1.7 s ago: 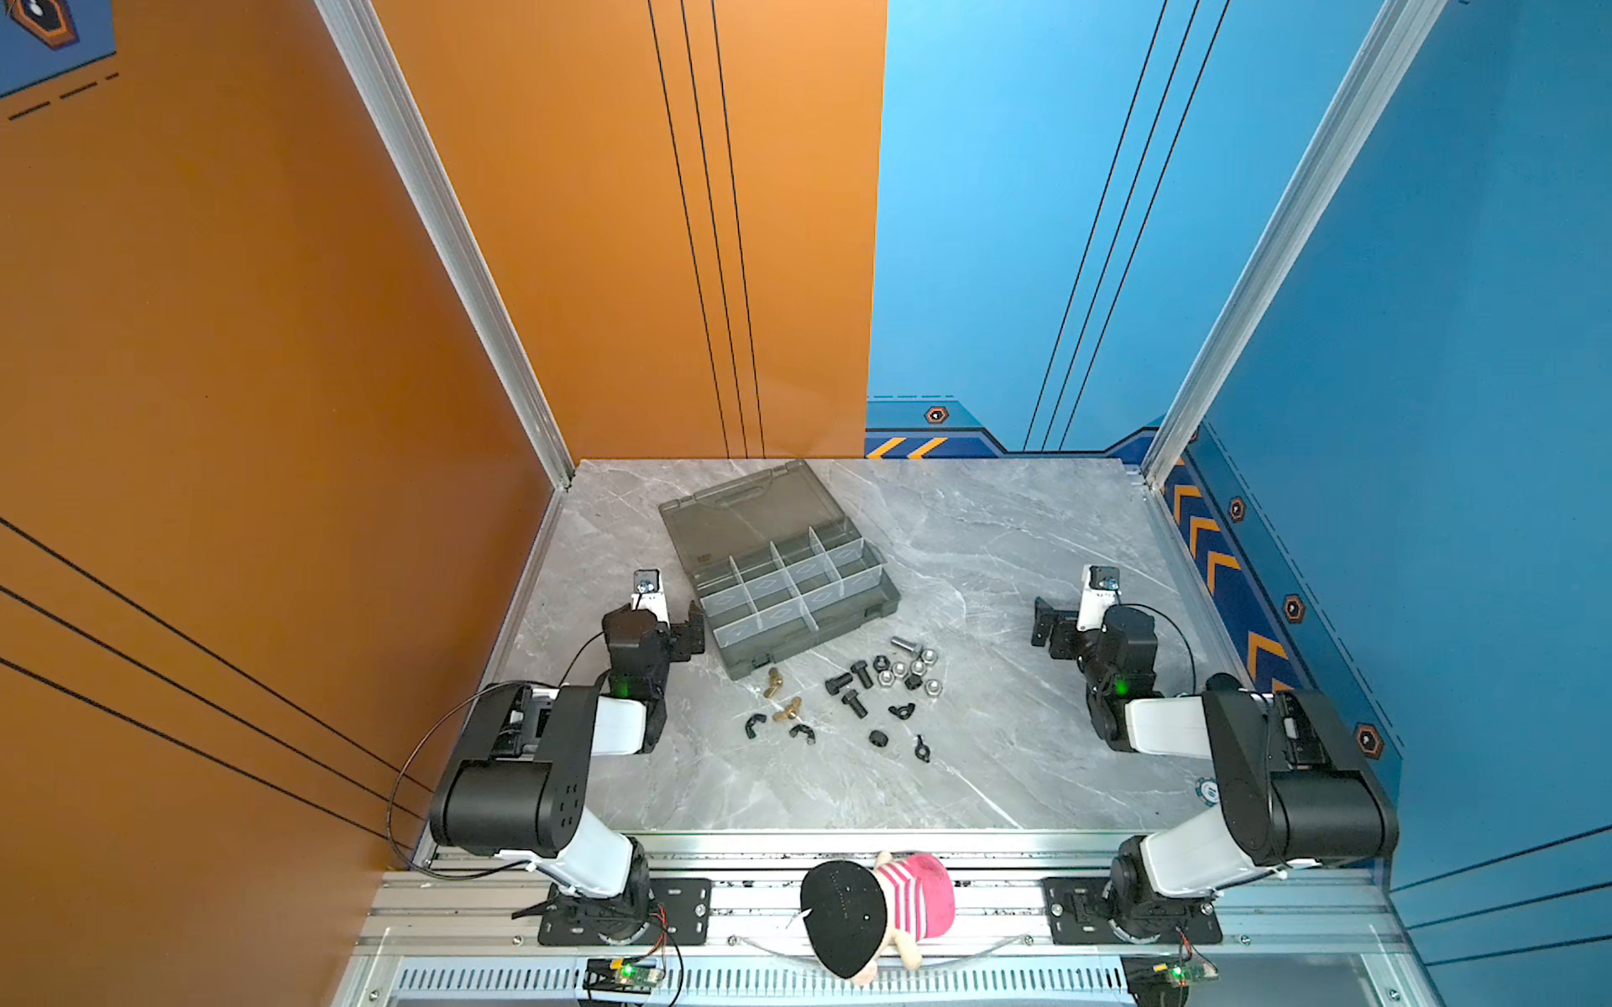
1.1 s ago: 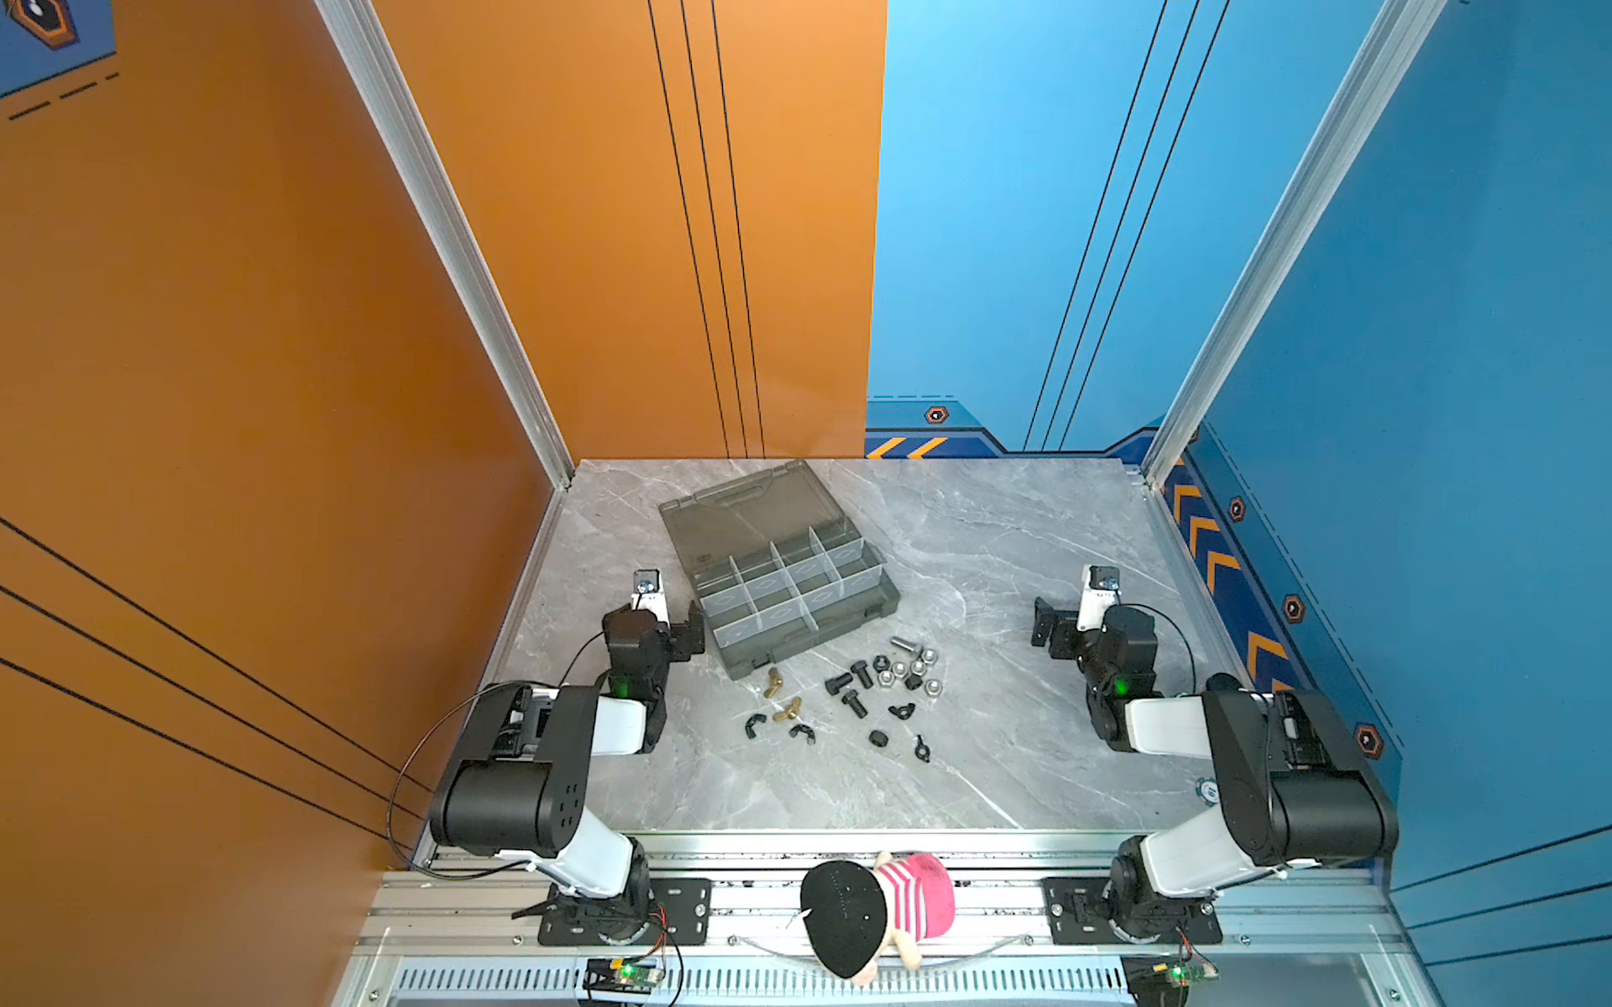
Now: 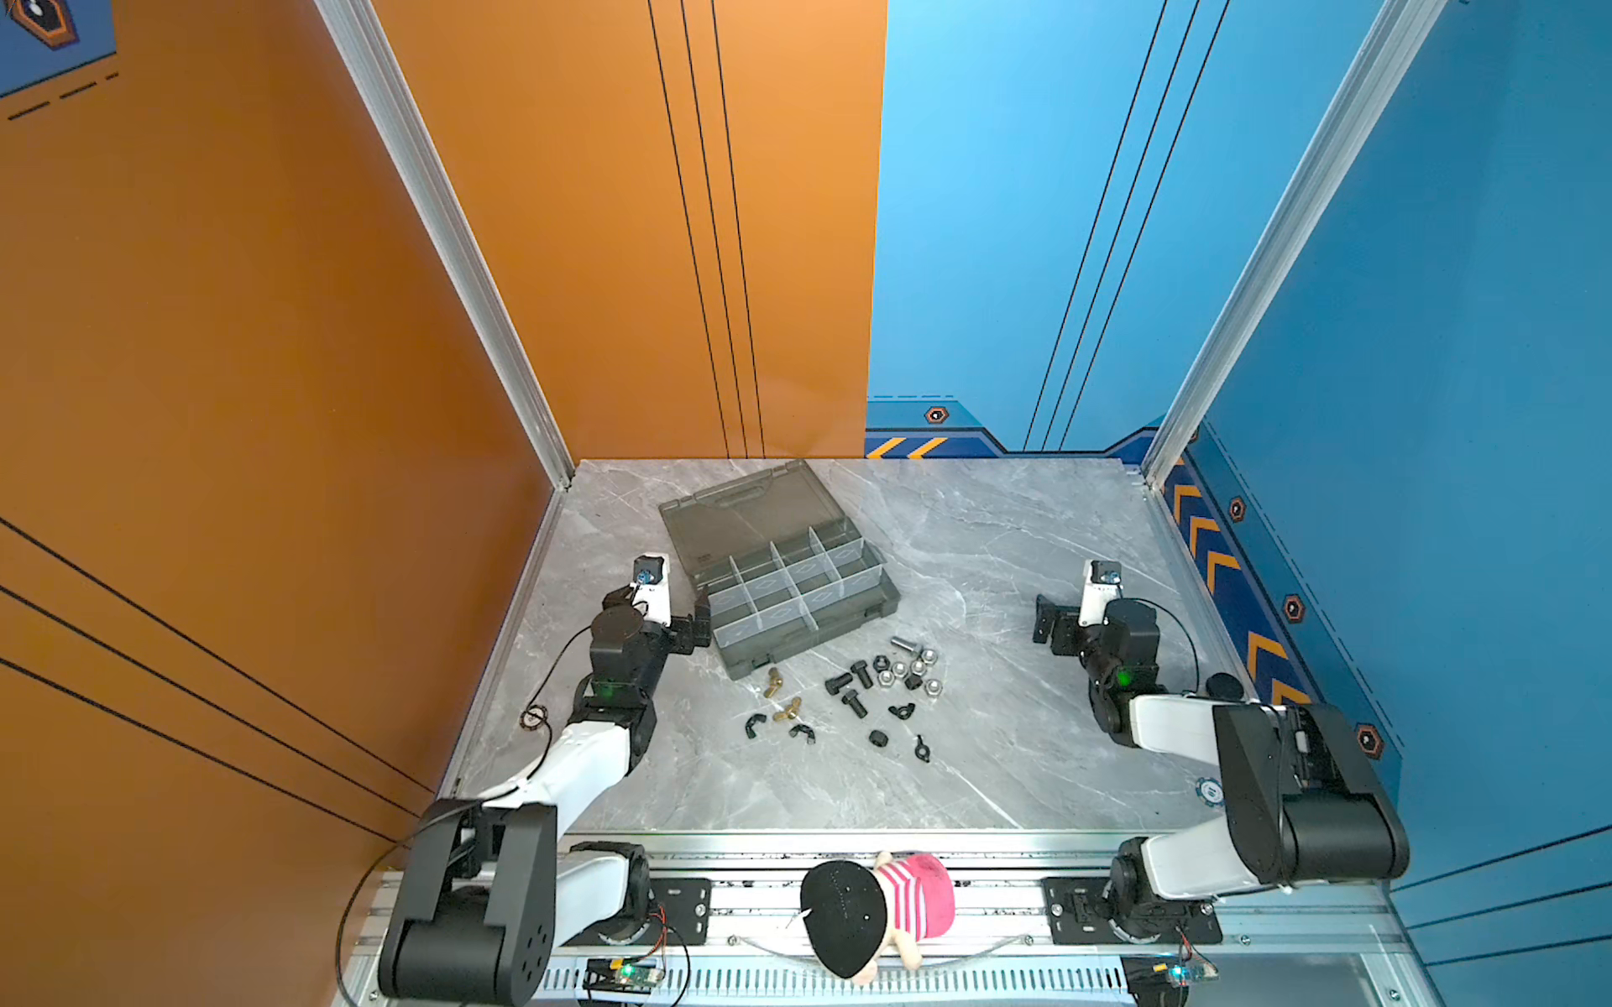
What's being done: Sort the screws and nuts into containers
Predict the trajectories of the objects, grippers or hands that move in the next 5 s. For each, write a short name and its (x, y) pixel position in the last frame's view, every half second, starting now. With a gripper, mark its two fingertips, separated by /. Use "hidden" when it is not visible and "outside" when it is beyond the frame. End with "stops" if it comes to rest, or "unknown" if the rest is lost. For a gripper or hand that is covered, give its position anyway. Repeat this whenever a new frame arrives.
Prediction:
robot's left gripper: (644, 582)/(707, 589) (721, 603)/(780, 626) (743, 653)/(796, 671) (756, 671)/(798, 675) (755, 687)/(792, 687) (761, 695)/(796, 698) (765, 691)/(799, 694) stops
robot's right gripper: (1040, 599)/(1100, 602) (1001, 571)/(1060, 568) (954, 616)/(1010, 612) (950, 618)/(1006, 615) (947, 624)/(1003, 621) stops

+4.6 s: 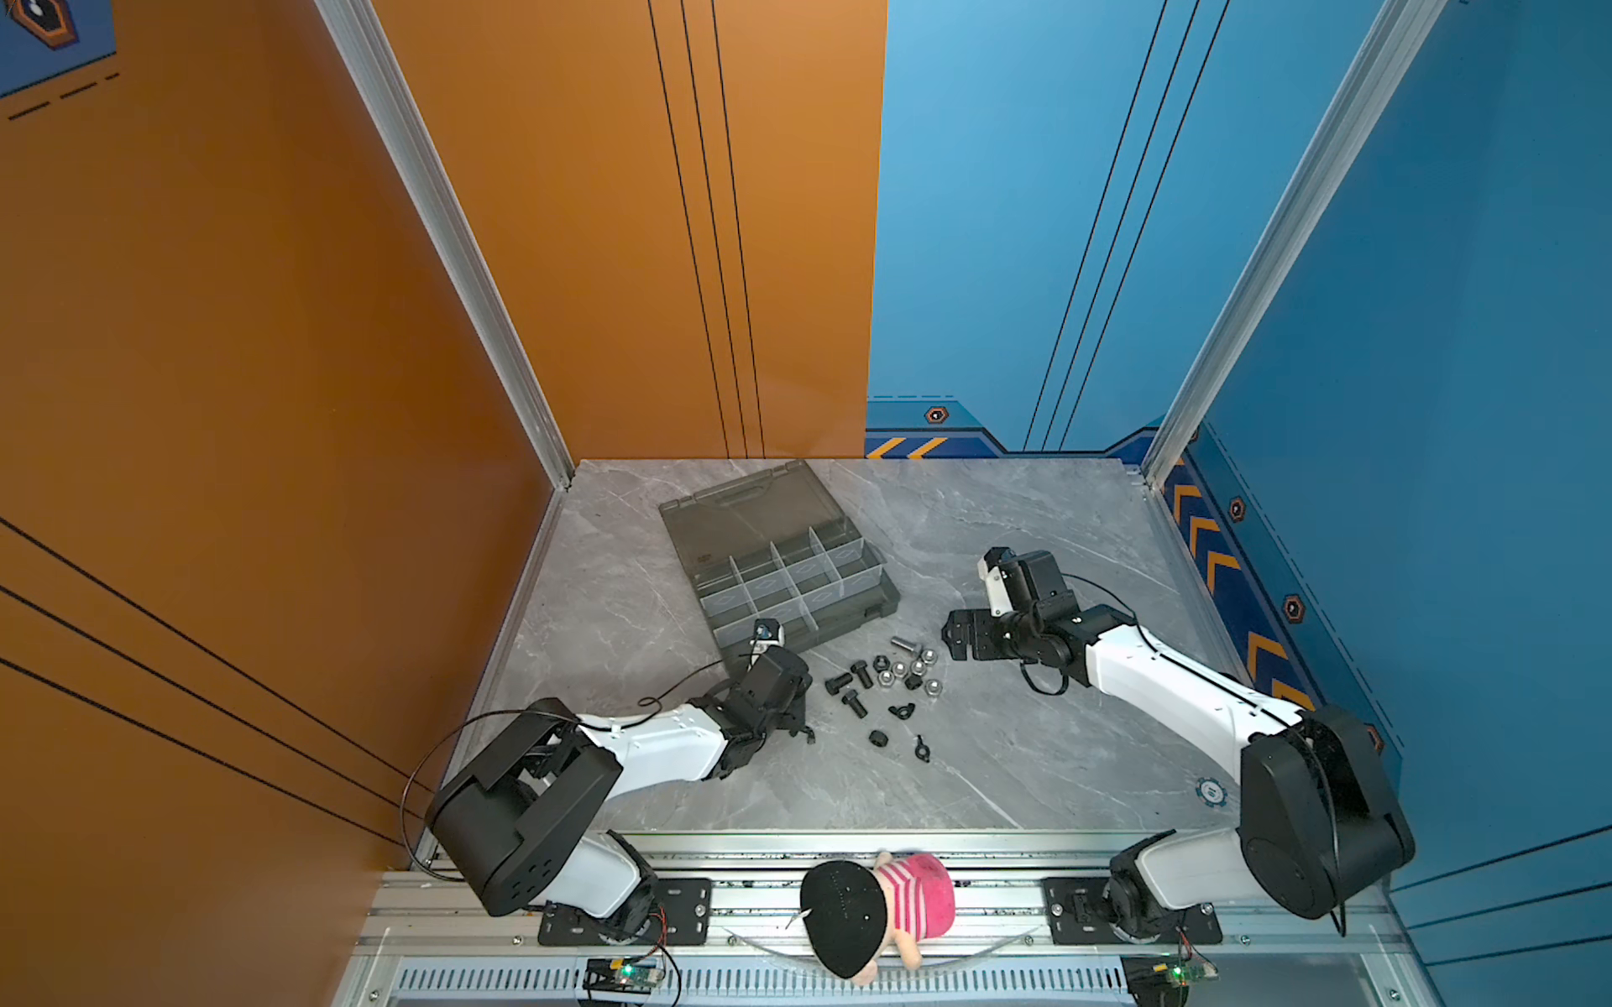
robot's left gripper: (774, 685)/(792, 685) (773, 683)/(792, 684) (770, 682)/(790, 682) (768, 682)/(788, 681) (771, 678)/(790, 678) (775, 676)/(790, 675) (778, 675)/(788, 674) (791, 648)/(801, 648) (742, 589)/(752, 588) (724, 589)/(732, 588) (728, 592)/(735, 591)

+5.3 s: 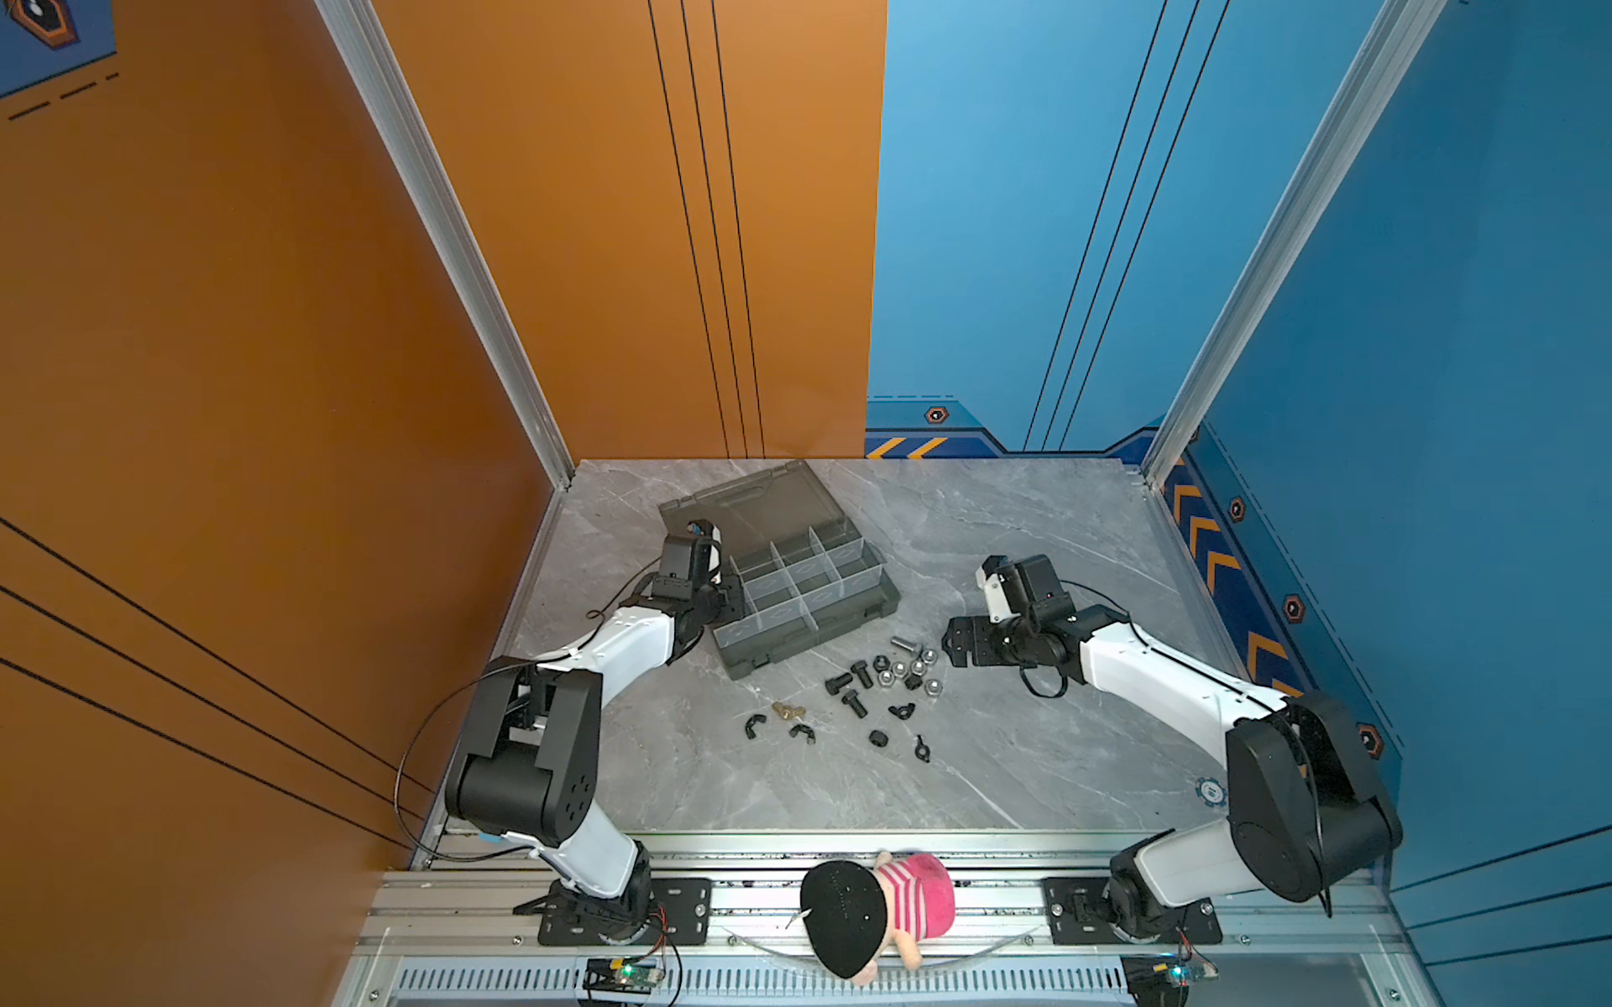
robot's left gripper: (723, 592)/(740, 590) (725, 576)/(751, 574) (767, 646)/(797, 649) (735, 697)/(792, 686) (694, 706)/(742, 679) (690, 713)/(734, 682) stops
robot's right gripper: (944, 644)/(998, 642) (941, 646)/(994, 643) (932, 655)/(984, 649) (896, 681)/(937, 655) (827, 688)/(852, 653) (790, 701)/(808, 671) (783, 708)/(799, 681) (777, 718)/(790, 694) (777, 719)/(787, 700) (780, 720)/(787, 705) (780, 715)/(781, 713)

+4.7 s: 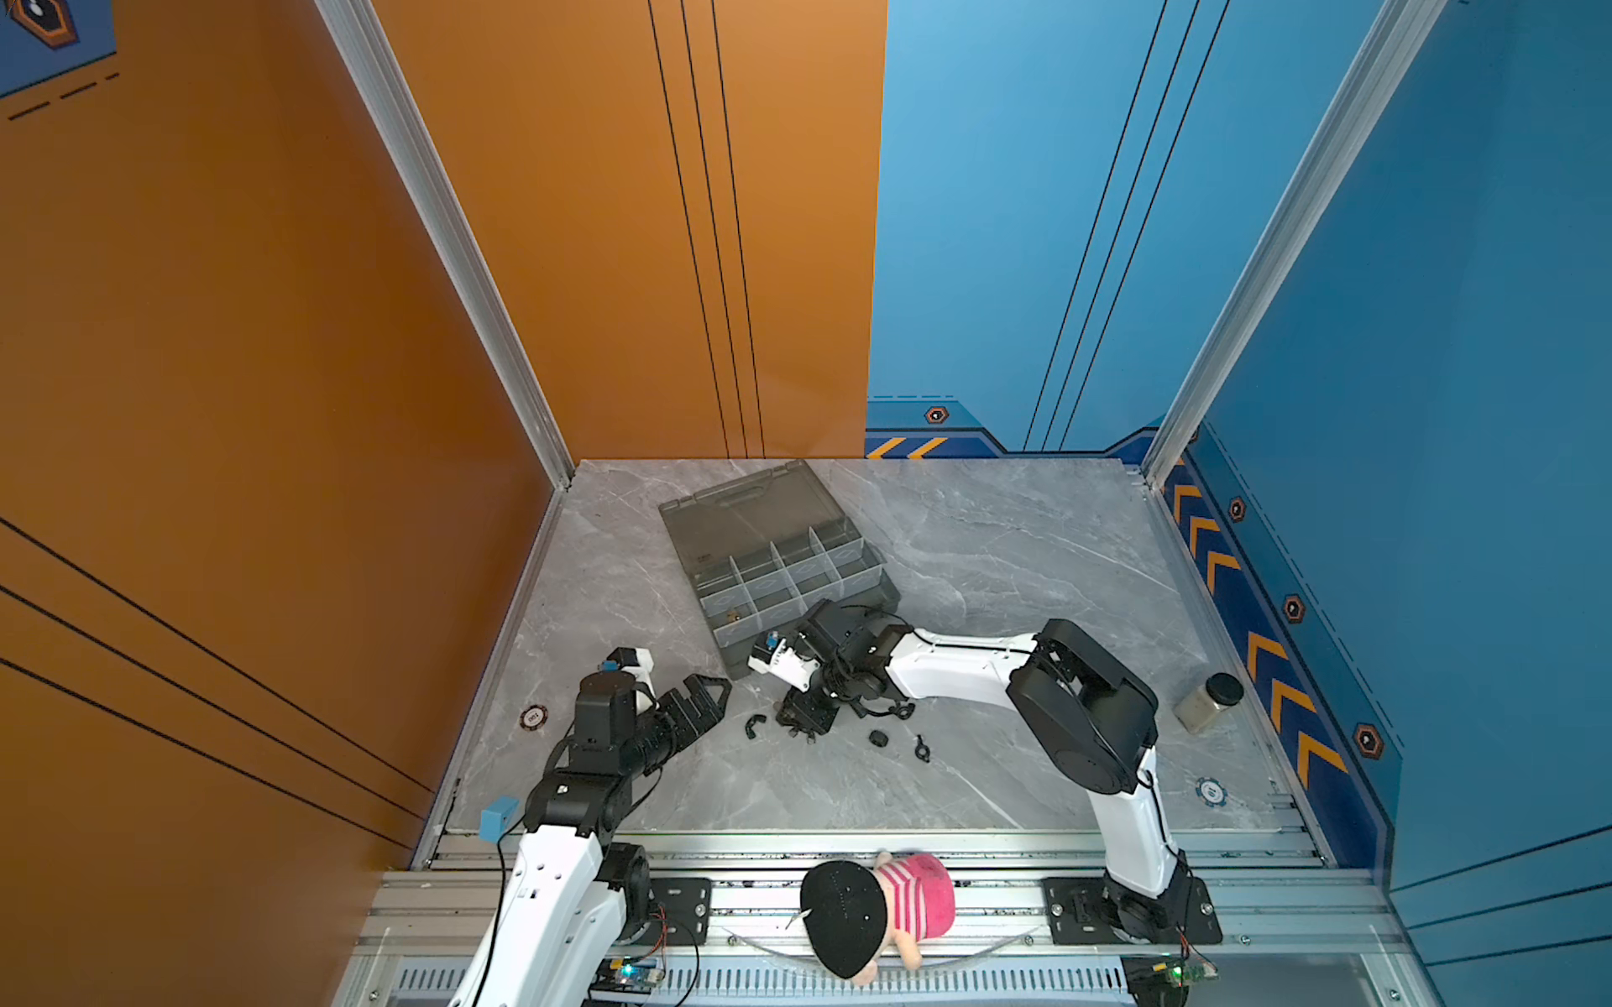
robot's left gripper: (687, 718)/(728, 685) (686, 717)/(726, 684) (685, 719)/(725, 685) (685, 721)/(725, 686) (684, 720)/(723, 685) (683, 720)/(722, 684) (682, 720)/(721, 684) (682, 719)/(721, 684) (692, 724)/(736, 692) (711, 711)/(771, 699) (713, 706)/(772, 704)
robot's right gripper: (780, 722)/(787, 710) (782, 714)/(783, 712) (763, 639)/(764, 637) (731, 593)/(732, 591) (728, 588)/(730, 586) (726, 597)/(728, 595) (722, 598)/(726, 595) (723, 604)/(734, 592) (769, 562)/(784, 550) (829, 606)/(847, 595) (876, 610)/(896, 602)

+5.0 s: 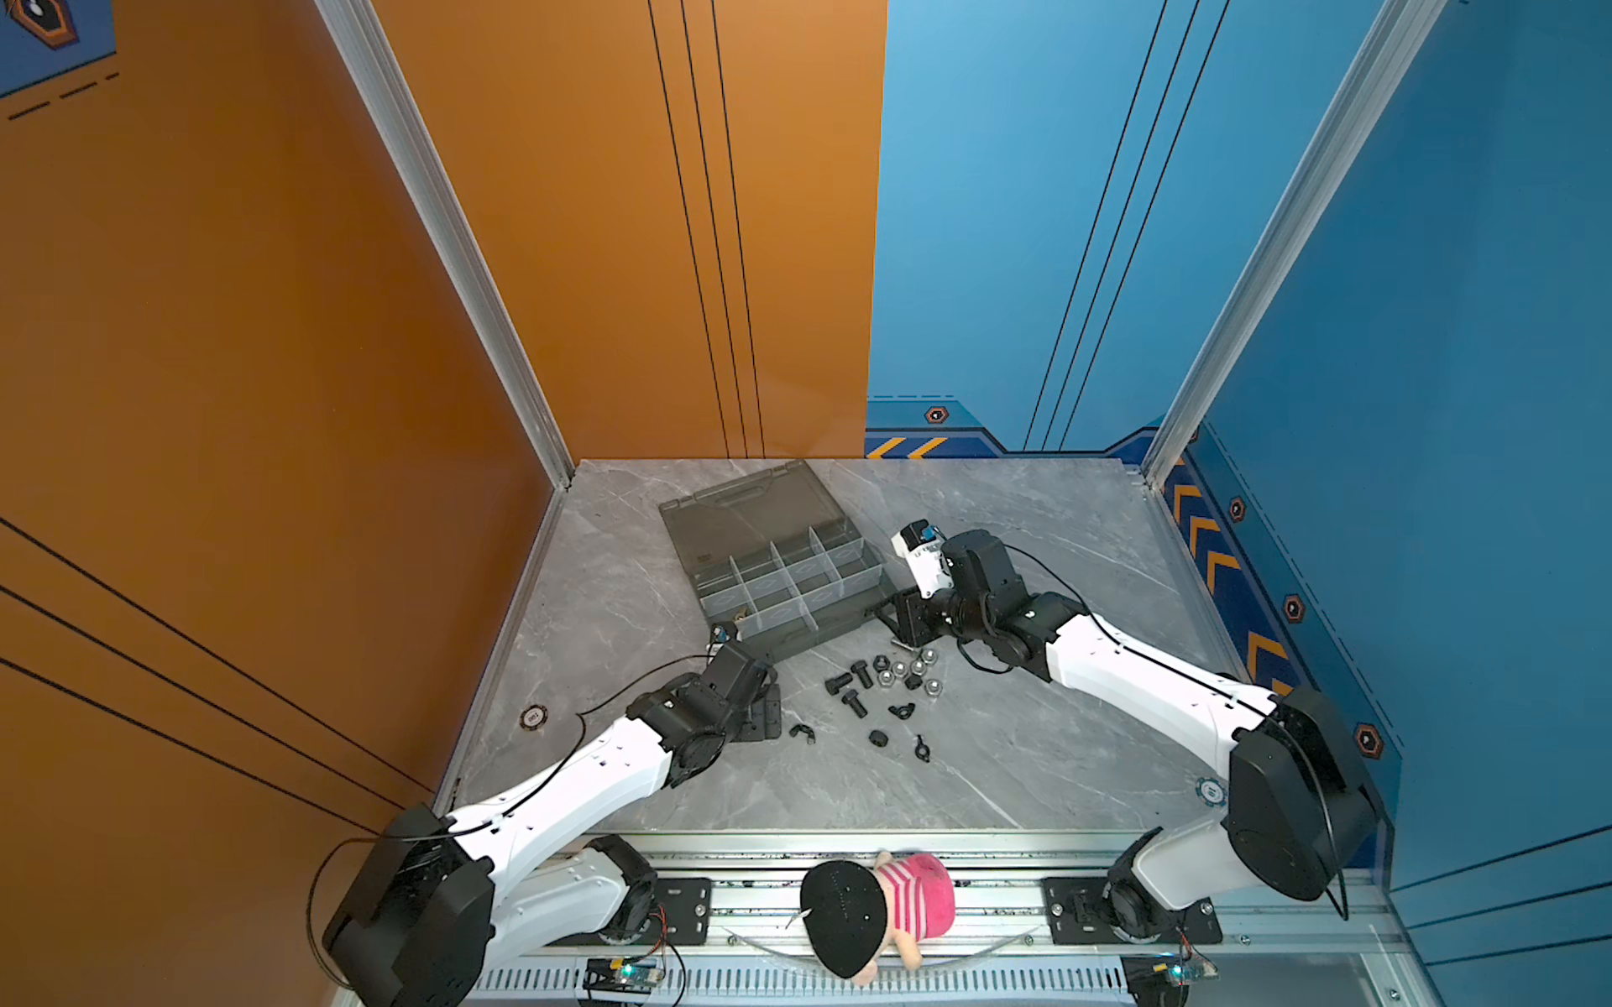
robot's left gripper: (712, 705)/(772, 703) (730, 710)/(774, 714) (736, 714)/(772, 719) (737, 718)/(768, 723) (736, 724)/(765, 730) (743, 721)/(768, 726) (748, 721)/(768, 725) (752, 723)/(768, 726) (758, 720)/(766, 722) (762, 713)/(767, 713) (752, 630)/(758, 629)

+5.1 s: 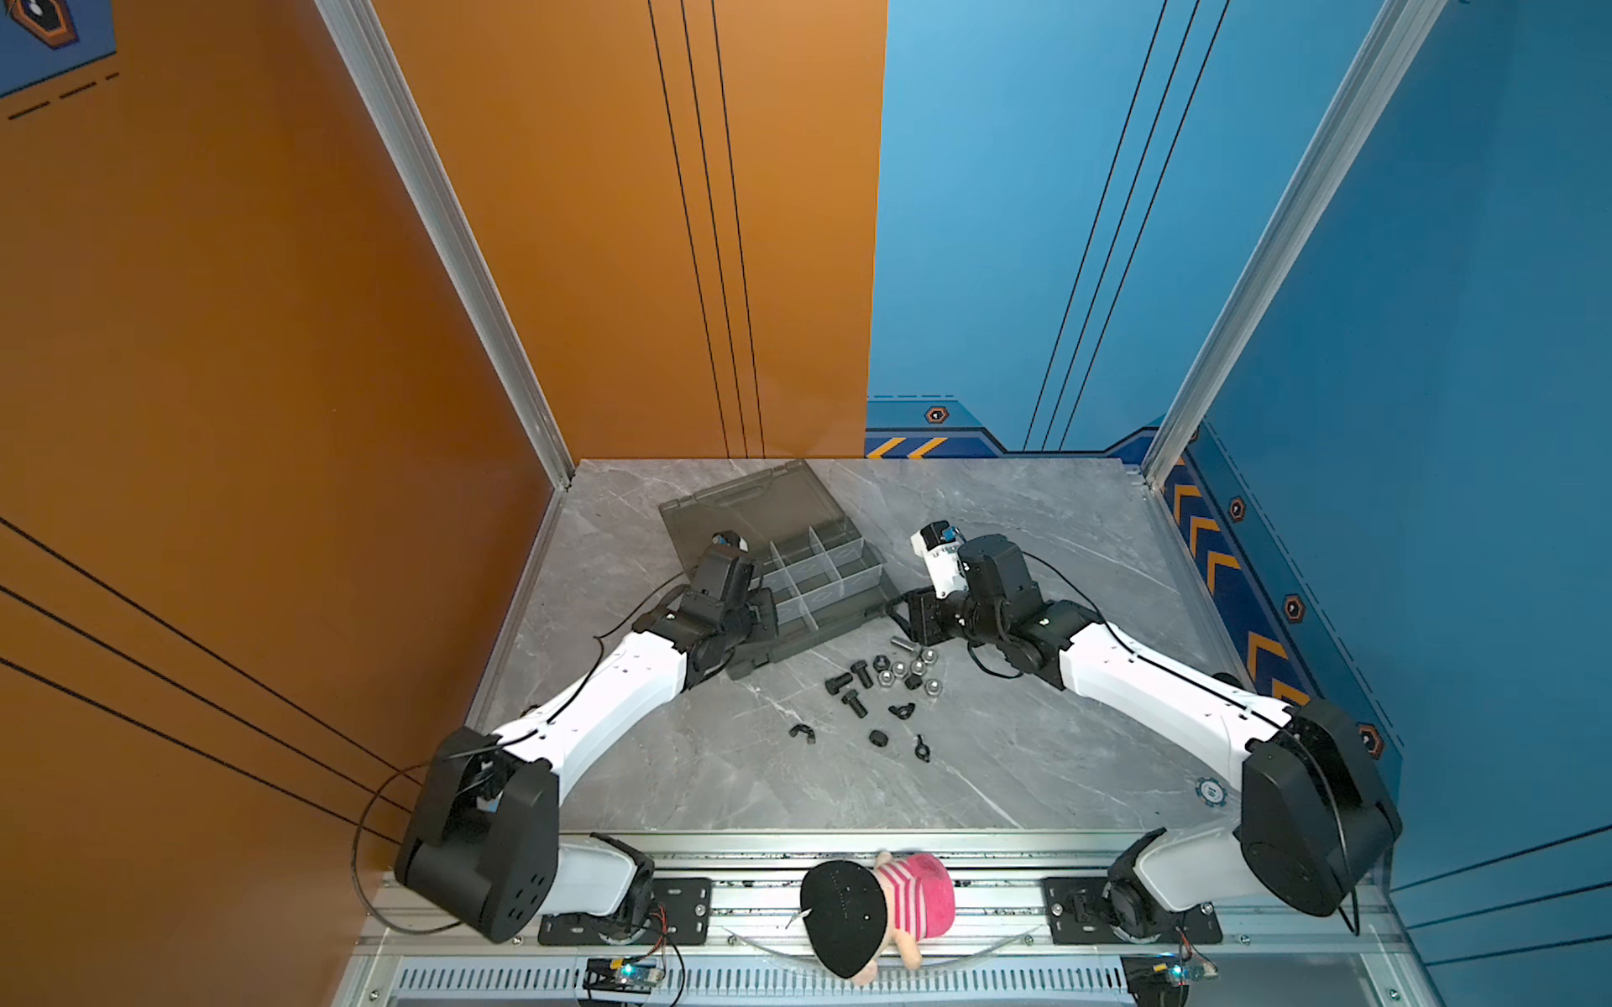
robot's left gripper: (758, 609)/(763, 608) (776, 570)/(781, 569) (775, 579)/(782, 578) (769, 574)/(790, 571) (768, 630)/(796, 627) (721, 677)/(756, 665) (704, 697)/(743, 677) stops
robot's right gripper: (887, 608)/(909, 602) (892, 612)/(914, 607) (895, 614)/(917, 608) (896, 616)/(919, 610) (868, 651)/(889, 635) (821, 723)/(837, 699) (804, 741)/(817, 718) (801, 742)/(813, 722) (796, 740)/(807, 720) (799, 736)/(805, 727) (799, 723)/(801, 720)

